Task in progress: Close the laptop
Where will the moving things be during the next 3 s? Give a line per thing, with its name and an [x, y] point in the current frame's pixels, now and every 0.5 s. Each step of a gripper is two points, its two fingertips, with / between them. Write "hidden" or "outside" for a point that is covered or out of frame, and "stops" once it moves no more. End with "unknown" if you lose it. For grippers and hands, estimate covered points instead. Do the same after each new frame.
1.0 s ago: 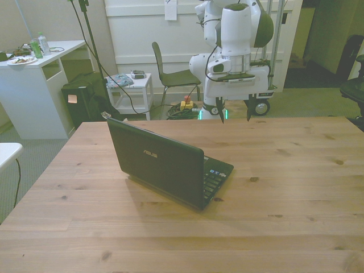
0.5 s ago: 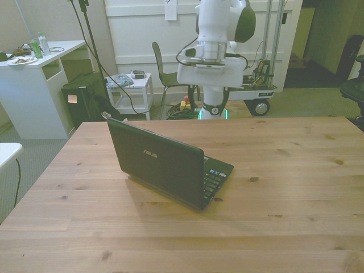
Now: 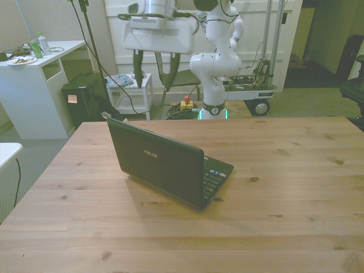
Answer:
black ASUS laptop: [167, 164] [167, 164] [167, 164] [167, 164] [167, 164] [170, 161] [177, 167]
robot gripper: [139, 88]/[167, 91] [80, 81]/[104, 86] [81, 118]/[105, 122] [93, 124]/[112, 127] [104, 129]/[114, 131] [142, 139]/[145, 139] [179, 154]/[181, 154]

